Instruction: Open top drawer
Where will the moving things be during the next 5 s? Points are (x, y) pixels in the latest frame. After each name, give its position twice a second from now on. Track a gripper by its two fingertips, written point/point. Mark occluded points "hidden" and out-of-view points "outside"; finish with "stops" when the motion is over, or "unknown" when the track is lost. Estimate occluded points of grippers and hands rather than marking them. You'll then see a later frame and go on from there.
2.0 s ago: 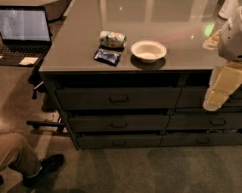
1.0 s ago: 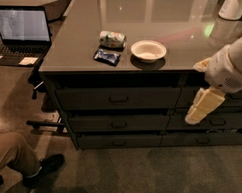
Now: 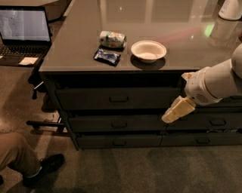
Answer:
robot gripper with yellow fingers: (164, 120)/(183, 76) (162, 120)/(180, 77) (155, 121)/(172, 82) (147, 118)/(162, 82) (140, 114)/(152, 80) (138, 114)/(149, 81) (138, 115)/(147, 83) (138, 113)/(146, 85) (137, 116)/(146, 84) (138, 108)/(146, 85) (142, 99)/(146, 86)

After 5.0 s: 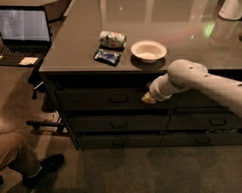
dark gray drawer with metal handle: (118, 99) (118, 101) (118, 103) (118, 105) (118, 107) (118, 107) (118, 107) (118, 107) (119, 107) (119, 109) (119, 110)
robot gripper with yellow fingers: (142, 99)/(146, 86) (143, 100)/(146, 90) (144, 100)/(146, 93) (145, 105)/(147, 95) (147, 112)/(150, 96) (149, 118)/(151, 86) (147, 121)/(148, 85) (150, 123)/(150, 93) (153, 118)/(153, 99) (156, 114)/(155, 103) (157, 115)/(156, 104)

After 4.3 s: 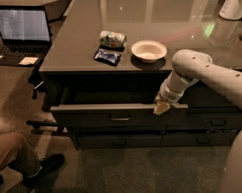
dark gray drawer with metal handle: (119, 108) (119, 109) (119, 111) (119, 111) (119, 111) (119, 111) (119, 111) (119, 111) (119, 111) (119, 112) (119, 114)
robot gripper with yellow fingers: (155, 113)/(155, 102) (157, 115)/(156, 104) (158, 116)/(156, 106) (162, 112)/(160, 101) (169, 108)/(165, 78) (162, 99)/(161, 78) (159, 91)/(159, 85) (155, 95)/(154, 92) (149, 101)/(148, 99) (144, 107)/(143, 105) (138, 112)/(137, 110)

